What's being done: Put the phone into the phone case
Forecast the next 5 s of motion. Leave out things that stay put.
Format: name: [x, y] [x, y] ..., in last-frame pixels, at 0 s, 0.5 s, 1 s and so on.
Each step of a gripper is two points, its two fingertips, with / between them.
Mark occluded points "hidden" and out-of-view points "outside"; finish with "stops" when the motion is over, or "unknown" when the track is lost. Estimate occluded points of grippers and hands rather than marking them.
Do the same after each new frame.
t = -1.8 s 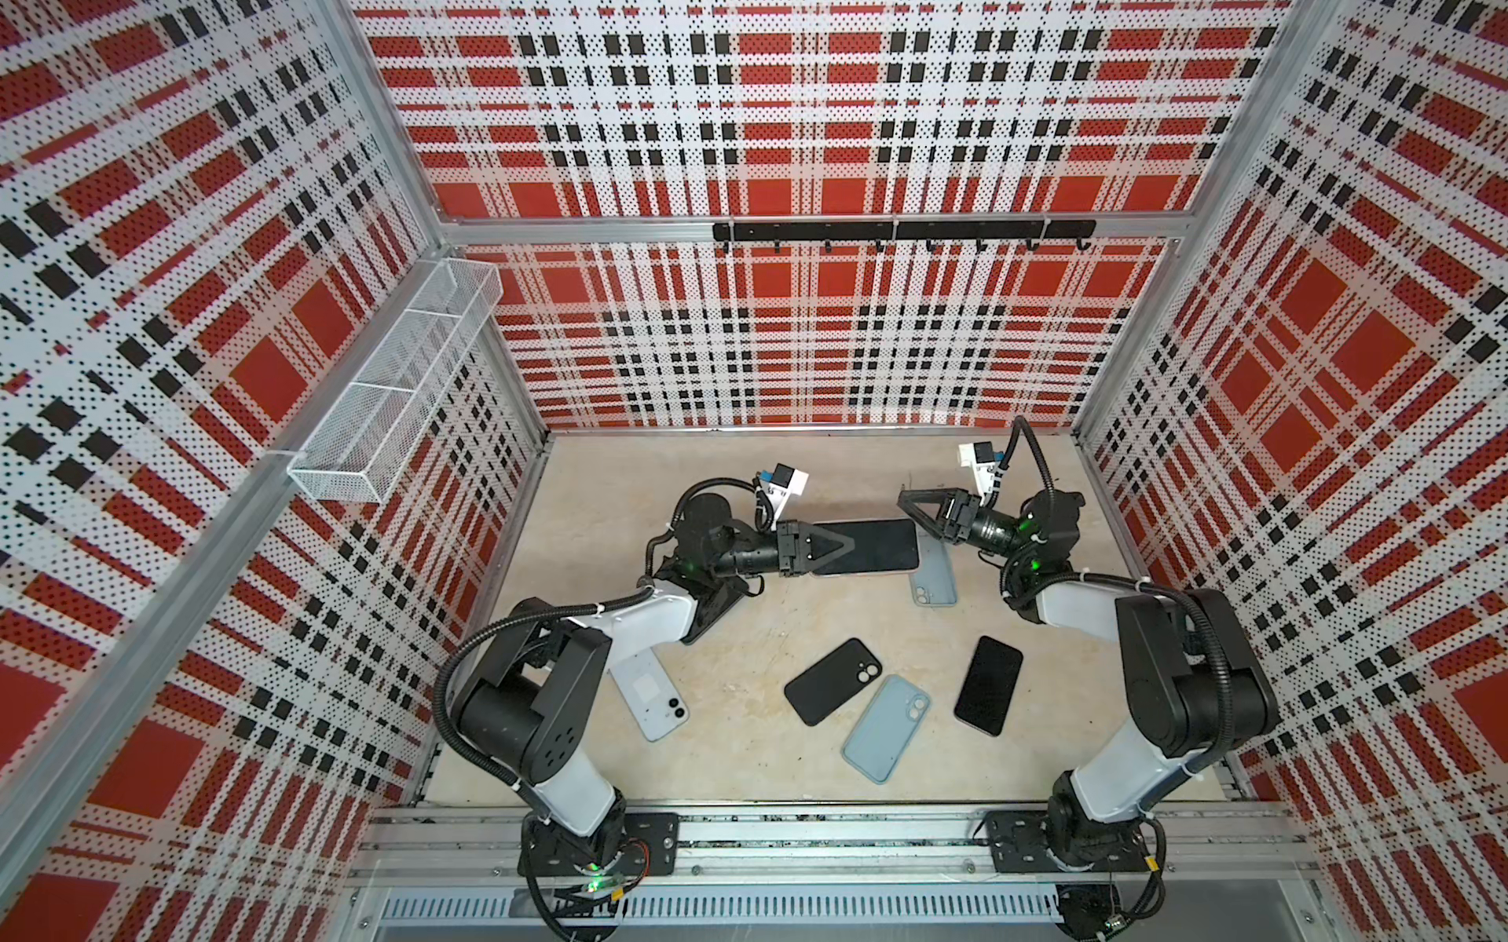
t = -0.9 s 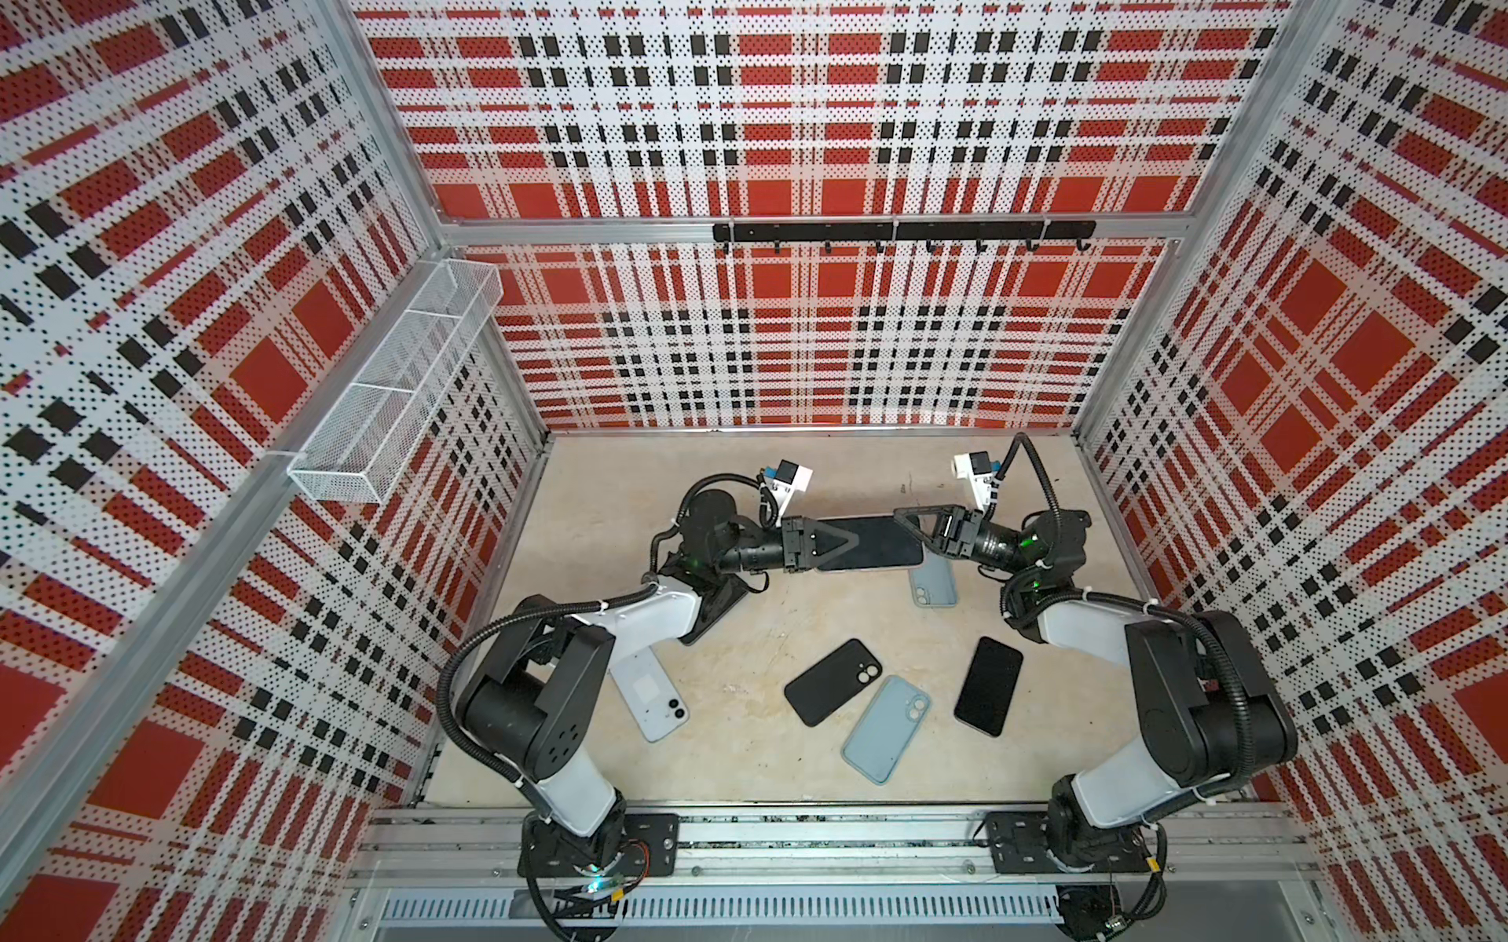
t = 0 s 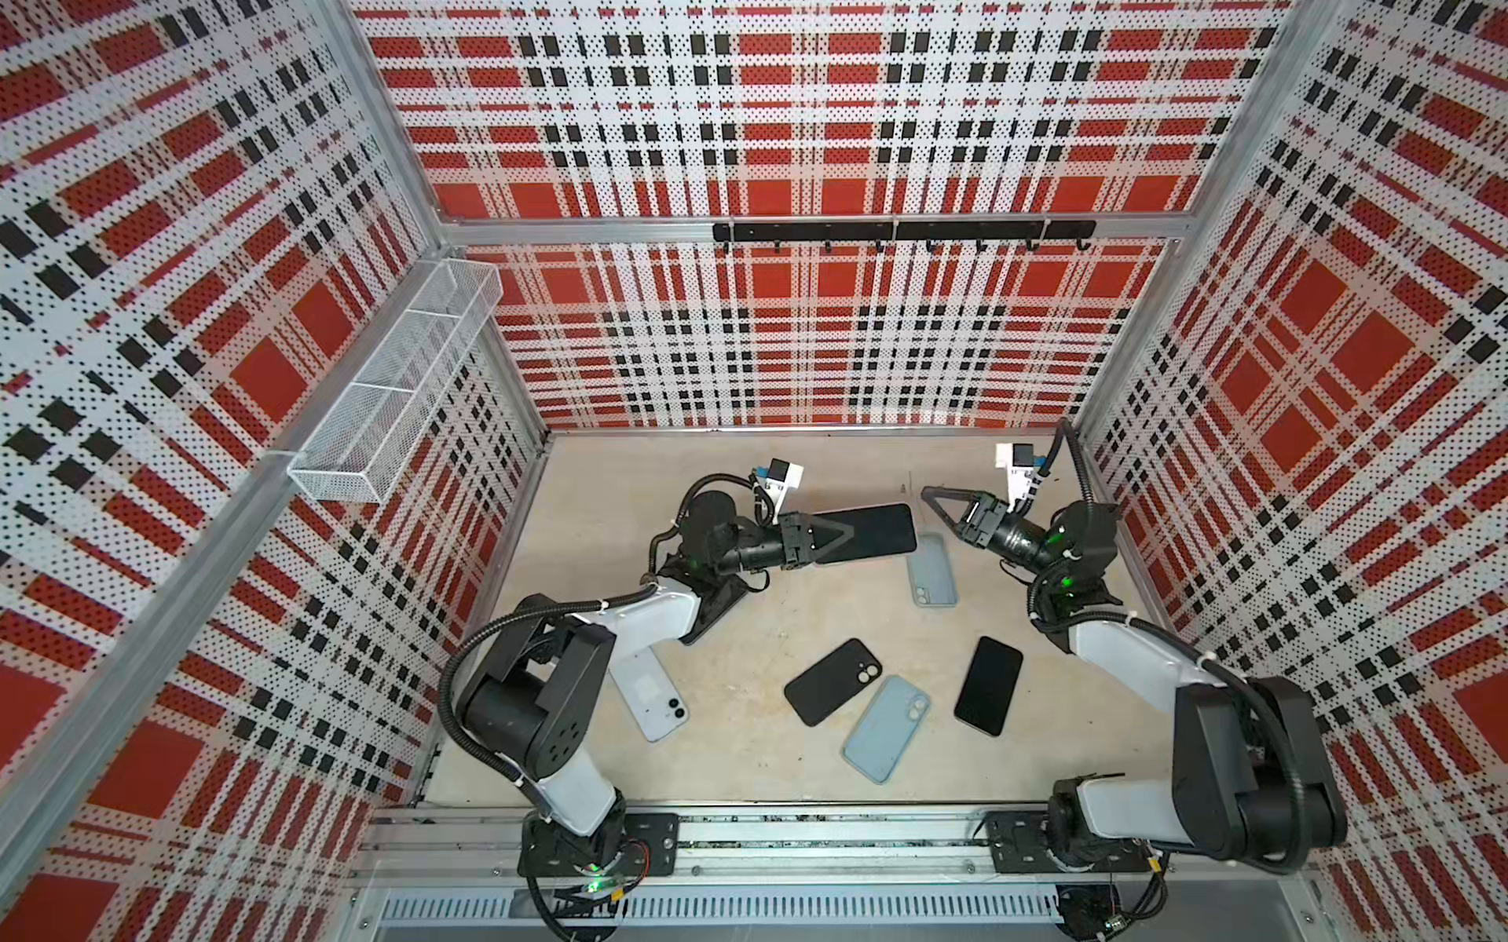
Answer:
black phone: [862, 532] [853, 489] [862, 483] [858, 473] [858, 476] [851, 470] [844, 464] [824, 488] [795, 532] [775, 558] [775, 564]
robot's left gripper: [851, 532]/[852, 531] [846, 491]/[847, 489] [855, 489]/[856, 487] [848, 477]/[849, 475] [848, 481]/[850, 480] [847, 488]/[849, 484] [750, 500]/[775, 491] [657, 550]/[704, 537] [669, 573]/[715, 559] stops
robot's right gripper: [922, 493]/[923, 496] [919, 516]/[924, 519] [890, 496]/[891, 500] [876, 476]/[875, 482] [870, 474]/[868, 478] [867, 469]/[866, 470] [862, 462]/[863, 464] [796, 490]/[799, 491] [778, 540]/[782, 541] [770, 547]/[776, 550] [765, 555]/[779, 561]

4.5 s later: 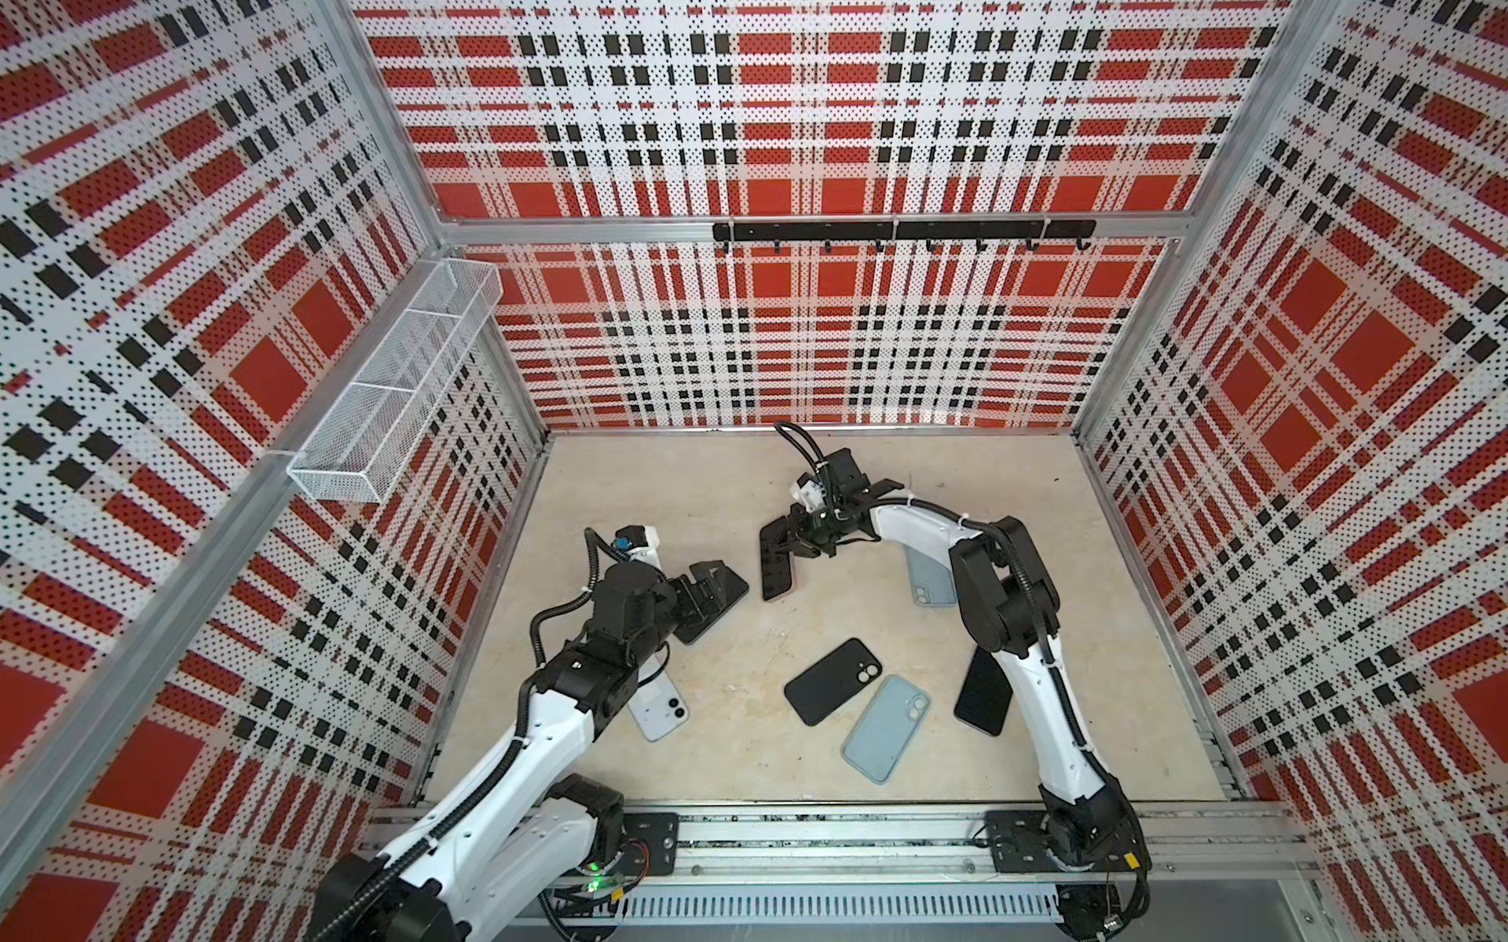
white phone with black screen: [648, 692] [648, 692] [648, 692] [648, 692] [648, 692] [650, 692] [667, 680] [688, 665] [709, 650] [738, 626] [767, 601]
robot's left gripper: [676, 582]/[721, 566] [669, 580]/[717, 561] [613, 586]/[664, 556] [611, 682]/[658, 636] [623, 709]/[676, 672] [631, 709]/[677, 678] [630, 706]/[667, 679] [643, 680]/[683, 660] [689, 644]/[730, 637] [749, 592]/[789, 595] [766, 575]/[806, 579]
robot's right gripper: [770, 547]/[776, 550] [765, 555]/[779, 561] [787, 523]/[816, 528] [836, 505]/[871, 496] [834, 526]/[874, 514] [831, 522]/[871, 509] [841, 515]/[882, 503] [861, 502]/[901, 497] [832, 492]/[862, 490] [806, 530]/[824, 538] [792, 544]/[803, 550]

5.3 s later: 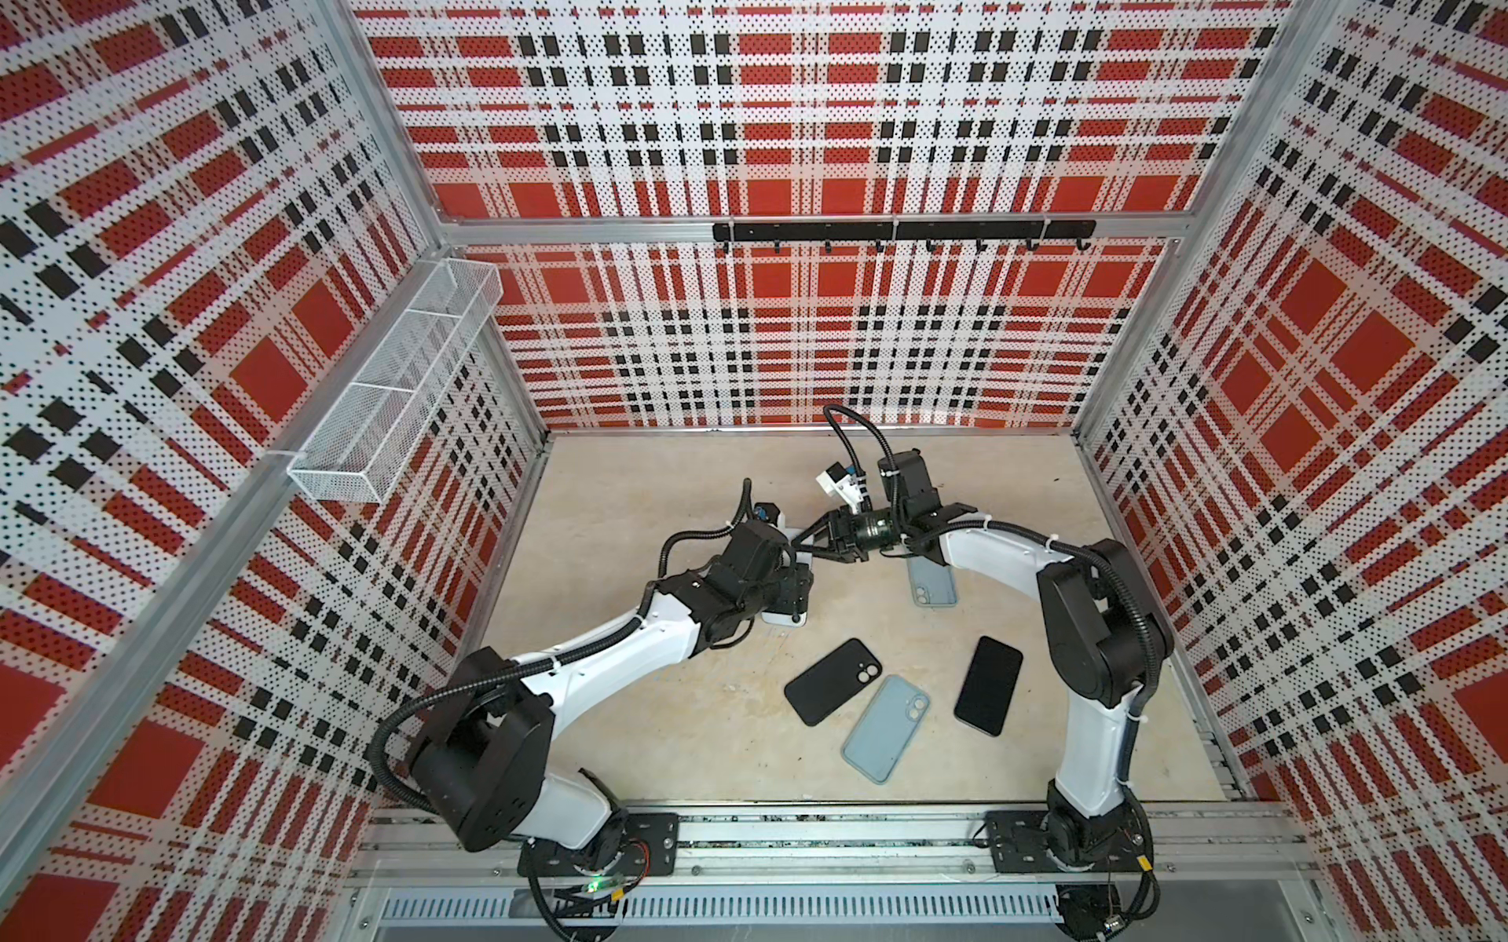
white phone with black screen: [785, 586] [800, 566] [827, 559] [838, 571] [823, 577] [827, 563] [818, 551] [811, 523] [830, 482] [849, 463] [844, 474]
robot's left gripper: [770, 574]/[810, 579] [775, 568]/[818, 572] [758, 552]/[807, 554] [771, 564]/[802, 540] [810, 575]/[831, 548] [815, 570]/[822, 560] [813, 560]/[815, 557] [798, 529]/[800, 527] [812, 494]/[813, 492] [831, 479]/[831, 477] [825, 497]/[825, 495]
robot's right gripper: [793, 546]/[798, 551] [801, 538]/[802, 539] [840, 511]/[842, 511] [850, 565]/[852, 563] [824, 580]/[825, 577] [817, 573]/[818, 570] [813, 573]/[815, 568] [825, 593]/[851, 546] [907, 525]/[920, 529] [886, 482]/[878, 488] [871, 488]/[865, 495]

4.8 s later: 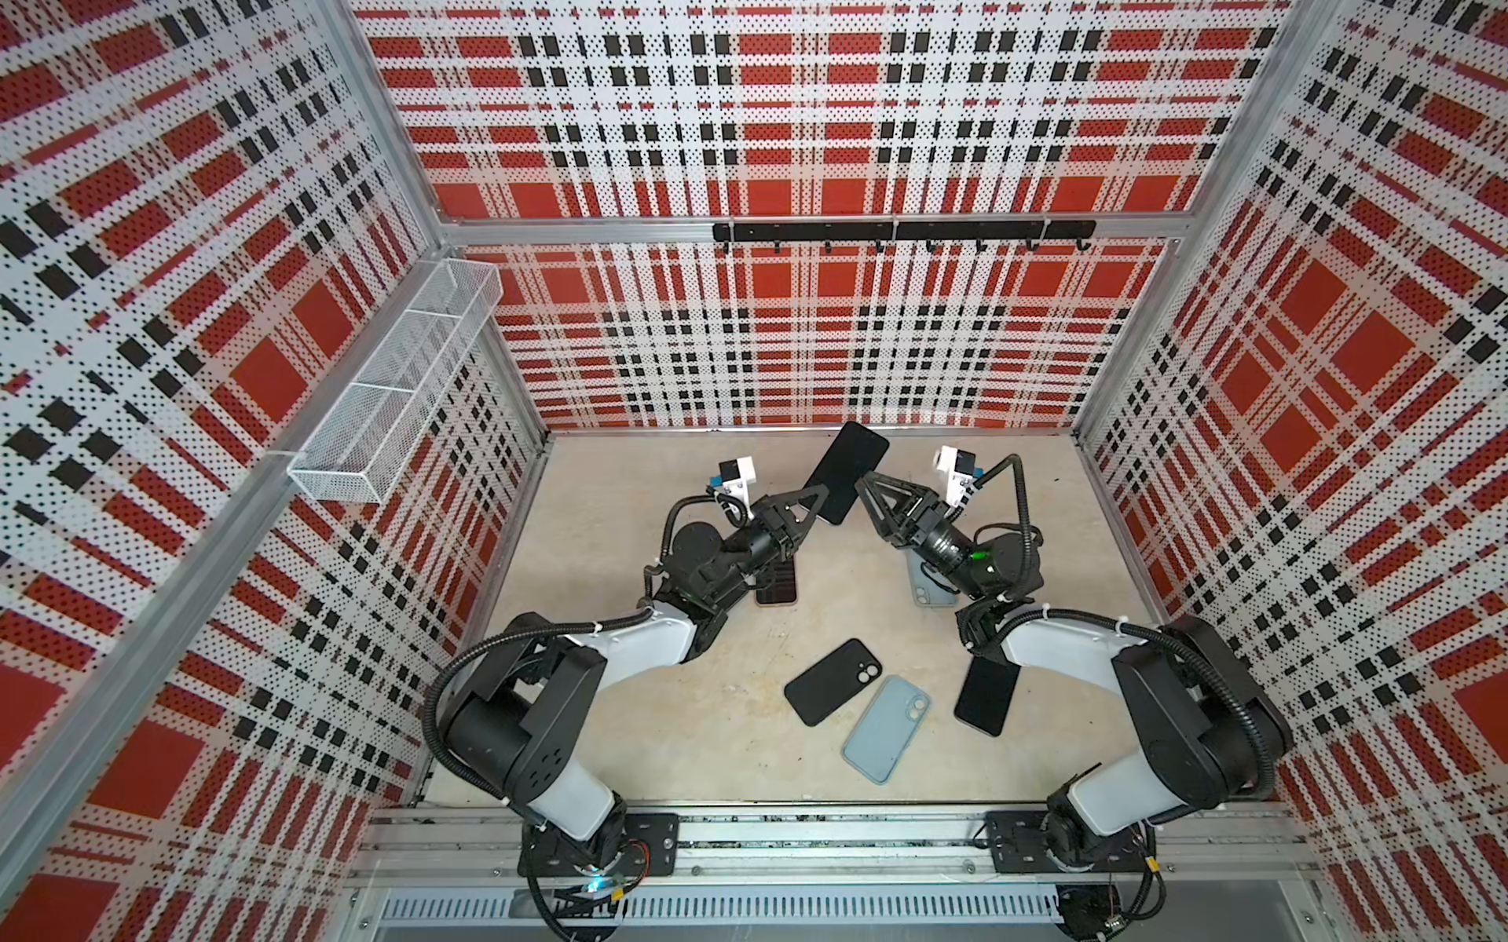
white phone with black screen: [844, 473] [844, 476] [860, 480] [851, 476] [925, 487] [981, 514] [978, 555] [976, 589] [976, 589] [966, 589] [952, 590]
black phone case: [832, 681] [832, 681] [832, 681] [832, 681] [832, 681] [832, 681] [832, 681] [831, 677] [829, 662] [820, 634] [829, 631]
robot's left gripper: [827, 491]/[828, 490] [825, 494]/[825, 492] [838, 500]/[838, 499] [833, 496]/[833, 495] [834, 505]/[855, 497] [832, 567]/[869, 563] [802, 641]/[839, 651] [807, 661]/[829, 670] [808, 655]/[809, 655] [797, 631]/[797, 631] [807, 630]/[807, 630]
robot's right gripper: [867, 475]/[859, 482] [872, 501]/[869, 507] [850, 492]/[847, 494] [845, 486]/[845, 487] [928, 486]/[927, 487] [983, 542]/[985, 543] [975, 602]/[978, 604] [972, 600]/[974, 602] [970, 600]/[972, 601] [960, 599]/[962, 600] [949, 599]/[951, 601]

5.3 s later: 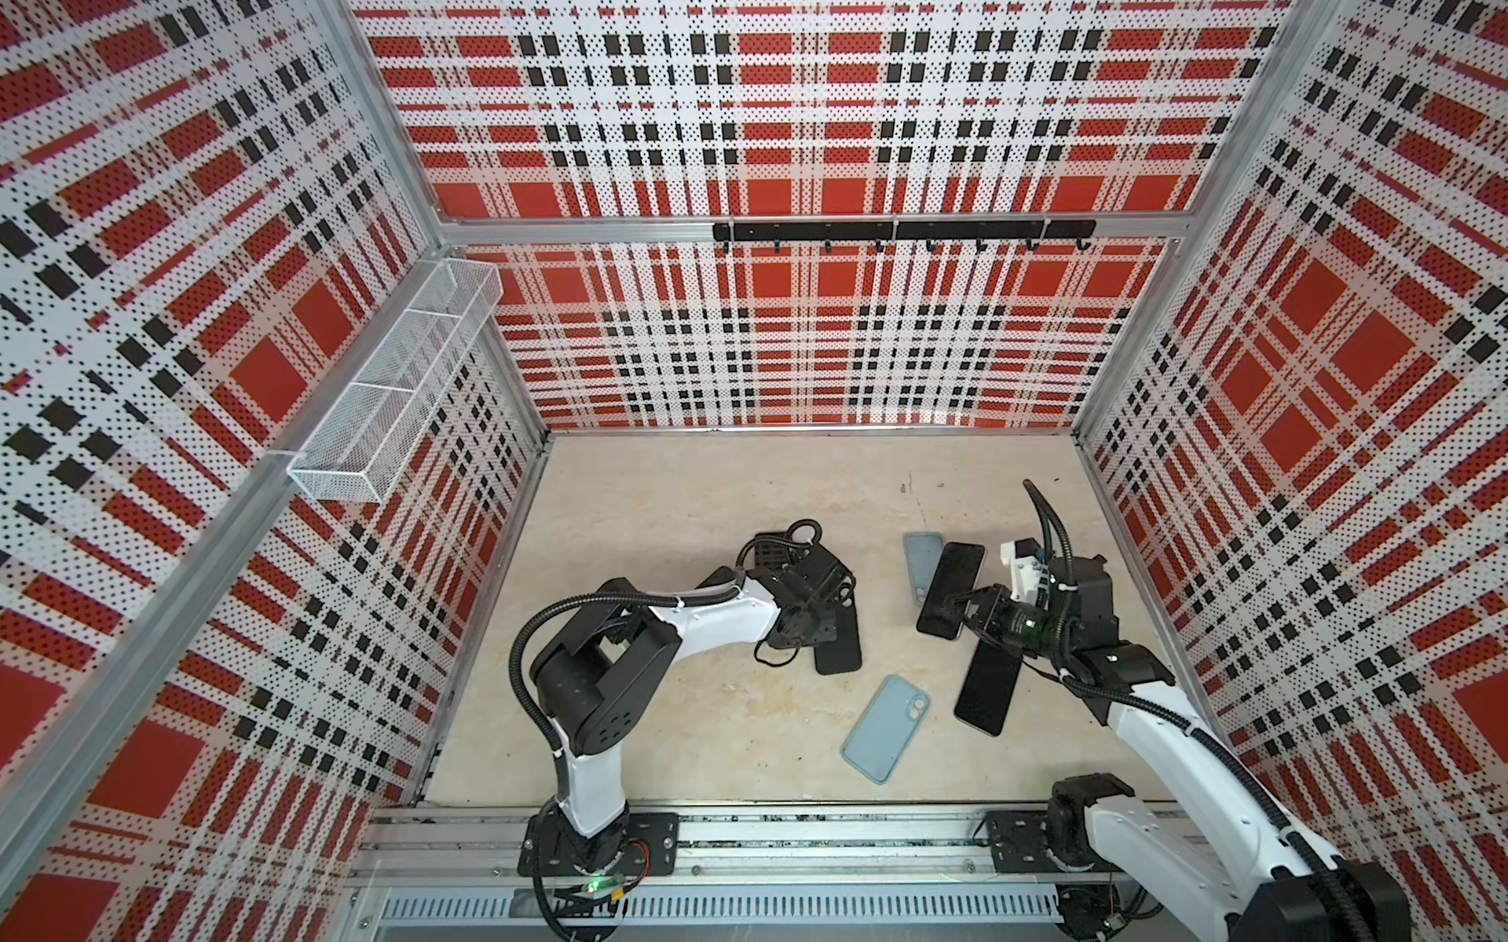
white phone with black screen: [950, 591] [945, 593] [898, 598] [904, 577] [913, 554] [921, 528] [909, 520] [911, 509] [887, 507] [829, 524] [768, 573]
robot's left gripper: [814, 630]/[814, 630] [808, 625]/[818, 624] [768, 592]/[799, 585] [794, 668]/[824, 662] [820, 634]/[857, 613] [868, 568]/[882, 549] [886, 543]/[887, 536] [893, 529]/[894, 523] [895, 528]/[895, 526] [786, 514]/[787, 512] [700, 588]/[703, 586]
robot's right gripper: [947, 601]/[949, 602] [942, 604]/[943, 606] [898, 607]/[900, 608] [902, 585]/[904, 586] [909, 564]/[911, 565] [916, 538]/[917, 539] [902, 531]/[902, 532] [902, 520]/[902, 521] [900, 518]/[899, 519] [912, 523]/[930, 524] [851, 576]/[879, 566]

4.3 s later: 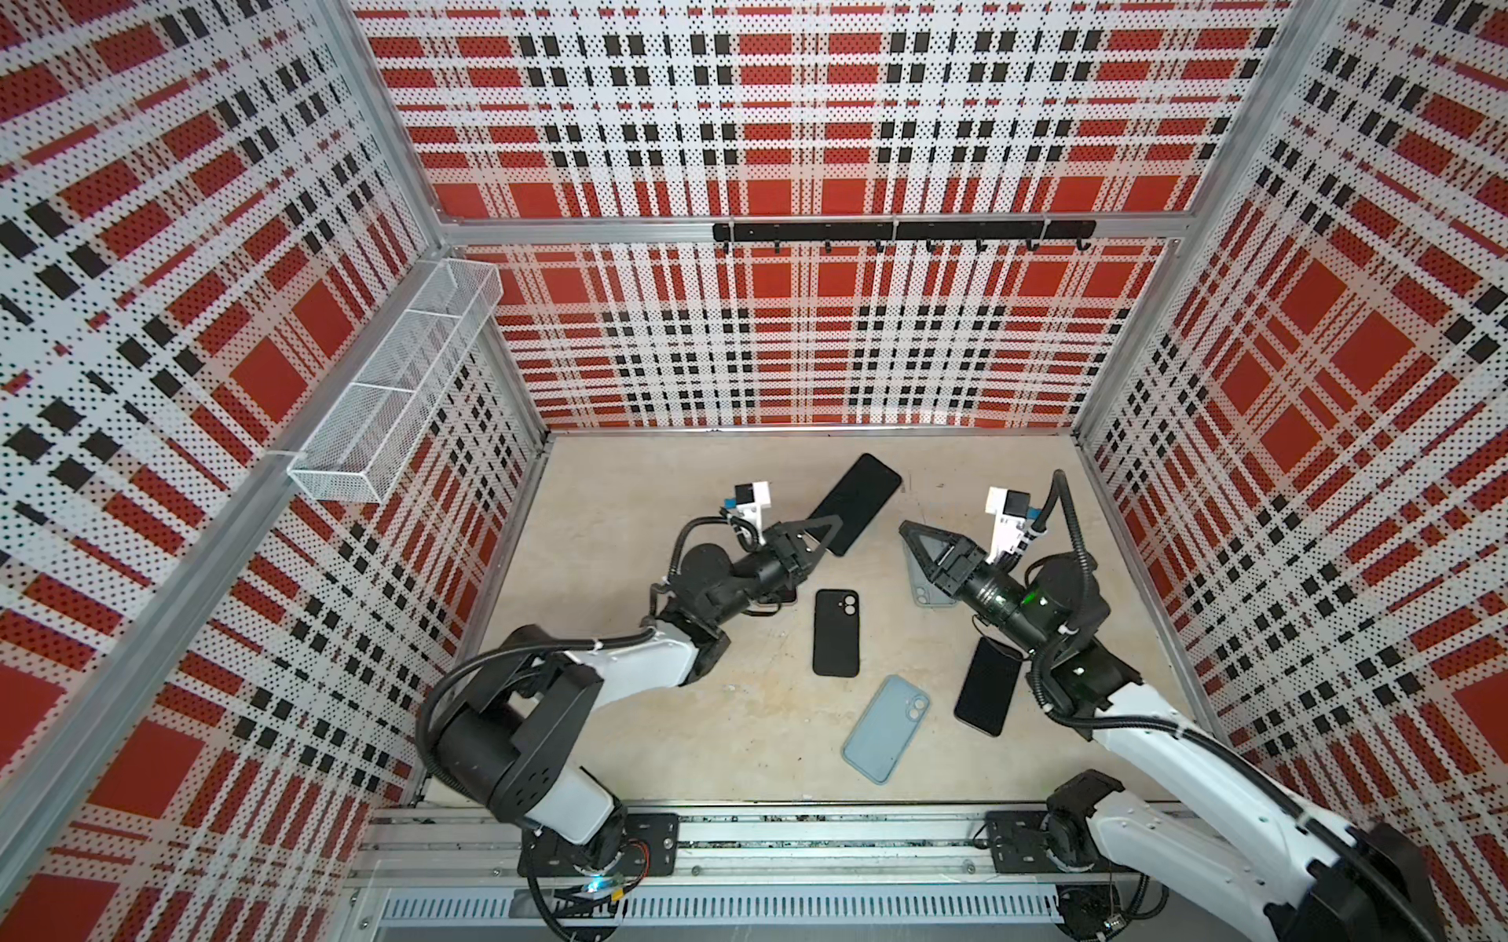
white phone with black screen: [853, 504] [792, 553] [731, 602] [720, 610] [722, 607] [723, 605] [726, 606] [736, 621] [752, 637] [769, 633] [786, 630]
black phone case: [836, 633] [836, 633] [836, 633] [836, 632] [835, 630] [828, 626] [810, 632] [809, 650] stops
robot's left gripper: [842, 522]/[842, 521] [716, 546]/[719, 544] [705, 622]/[706, 620] [706, 624]/[708, 623] [706, 619]/[708, 617] [707, 618]/[709, 616] [708, 617]/[710, 615] [726, 634]/[728, 633] [735, 654]/[737, 652] [762, 650]/[765, 648] [782, 634]/[785, 632]
robot's right gripper: [903, 525]/[911, 530] [870, 547]/[897, 541] [835, 596]/[863, 583] [826, 601]/[849, 586] [828, 596]/[848, 582] [833, 589]/[843, 582] [848, 605]/[848, 605] [847, 635]/[847, 635] [843, 620]/[865, 619] [843, 606]/[867, 606] [840, 619]/[867, 621]

